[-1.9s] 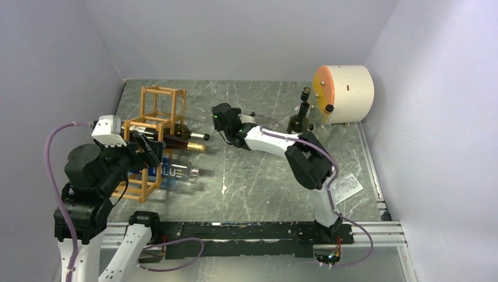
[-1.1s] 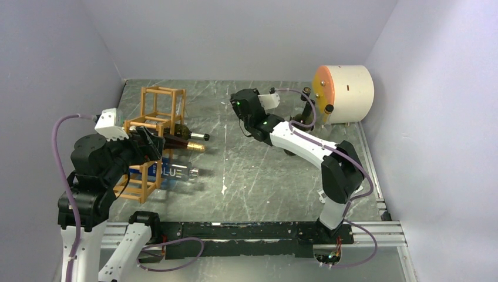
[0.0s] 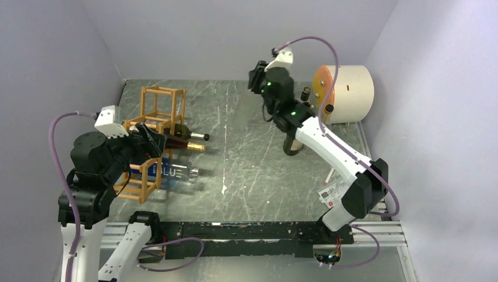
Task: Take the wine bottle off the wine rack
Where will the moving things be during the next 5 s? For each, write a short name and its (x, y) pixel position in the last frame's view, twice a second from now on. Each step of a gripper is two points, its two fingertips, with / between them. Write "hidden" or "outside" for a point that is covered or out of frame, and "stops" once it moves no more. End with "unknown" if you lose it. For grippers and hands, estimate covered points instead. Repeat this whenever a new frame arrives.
clear glass bottle: (245, 108) (264, 107) (268, 110) (274, 112) (281, 114) stops
robot's left gripper: (141, 139)/(165, 135) (146, 136)/(169, 133) (146, 136)/(169, 132) (146, 134)/(169, 131) (148, 134)/(171, 130) (150, 136)/(173, 133) (151, 139)/(173, 137) (142, 143)/(166, 143) (140, 148)/(165, 148) stops
robot's right gripper: (251, 72)/(259, 73) (261, 76)/(268, 75) (263, 86)/(269, 84) (272, 92)/(278, 91) (274, 90)/(287, 89) (254, 72)/(279, 72) (187, 126)/(208, 133) (189, 139)/(200, 158) (184, 134)/(189, 152) (183, 135)/(185, 145) (187, 136)/(187, 142)

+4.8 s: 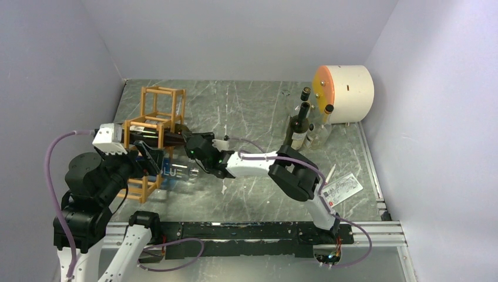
brown wine bottle with gold foil: (161, 138) (167, 139) (179, 140) (194, 141) (216, 149) (233, 151) (246, 138) (260, 125) (266, 129) stops
robot's left gripper: (138, 150)/(164, 150) (139, 152)/(163, 147) (132, 152)/(157, 144) (126, 151)/(151, 141) (128, 150)/(153, 140) (129, 149)/(154, 139) (131, 148)/(155, 139) (134, 148)/(157, 139) (138, 147)/(160, 139) stops
robot's right gripper: (184, 134)/(185, 140) (191, 136)/(191, 142) (208, 138)/(207, 144) (224, 137)/(224, 143) (248, 142)/(251, 147) (253, 134)/(258, 138) (243, 108)/(251, 106) (255, 96)/(262, 94) (261, 105)/(268, 103) (265, 94)/(287, 90) (259, 93)/(285, 86)

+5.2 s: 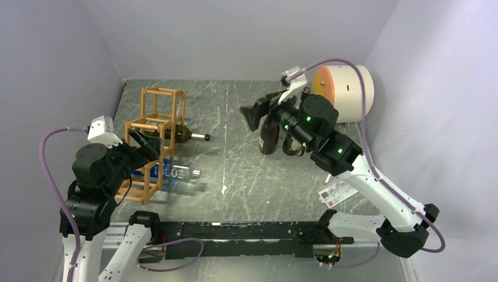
blue square glass bottle: (163, 170) (163, 170) (163, 170) (163, 170) (171, 171) (186, 173) (210, 176) (238, 176) (245, 180) (247, 183) (251, 188)
robot's left gripper: (137, 146)/(160, 138) (132, 147)/(156, 139) (123, 149)/(149, 141) (118, 149)/(144, 141) (116, 149)/(143, 141) (119, 147)/(145, 139) (144, 129)/(168, 129) (179, 128)/(197, 138) (216, 155)/(228, 176) (248, 176)/(252, 202) (255, 182)/(256, 197)
robot's right gripper: (241, 107)/(265, 95) (185, 168)/(200, 147) (175, 186)/(181, 161) (178, 181)/(180, 161) (183, 177)/(184, 163) (205, 183)/(207, 167) (231, 196)/(238, 181) (249, 192)/(260, 186) (255, 193)/(267, 189) (257, 197)/(269, 193) (261, 202)/(273, 198)

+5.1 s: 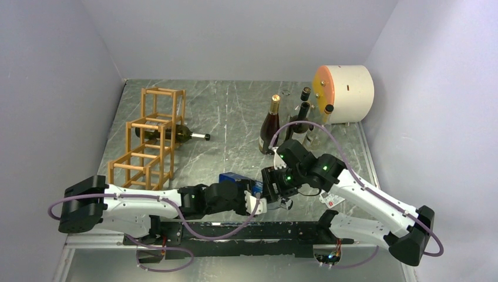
blue square glass bottle: (252, 189) (242, 189) (237, 192) (236, 194) (239, 195) (242, 194) (264, 178) (287, 158) (288, 153) stops
robot's left gripper: (255, 181)/(257, 199) (242, 177)/(252, 192) (235, 174)/(247, 186) (237, 176)/(248, 188) (243, 178)/(252, 191) (241, 178)/(252, 191) (234, 163)/(253, 178) (215, 150)/(238, 158) (207, 146)/(230, 152) (200, 133)/(224, 139) (171, 98)/(199, 101)
robot's right gripper: (262, 202)/(274, 198) (249, 170)/(267, 165) (248, 171)/(266, 168) (249, 168)/(266, 166) (243, 167)/(256, 166) (247, 171)/(257, 170) (271, 153)/(286, 151) (284, 145)/(301, 143) (280, 139)/(297, 138) (280, 140)/(302, 139) (290, 120)/(318, 121)

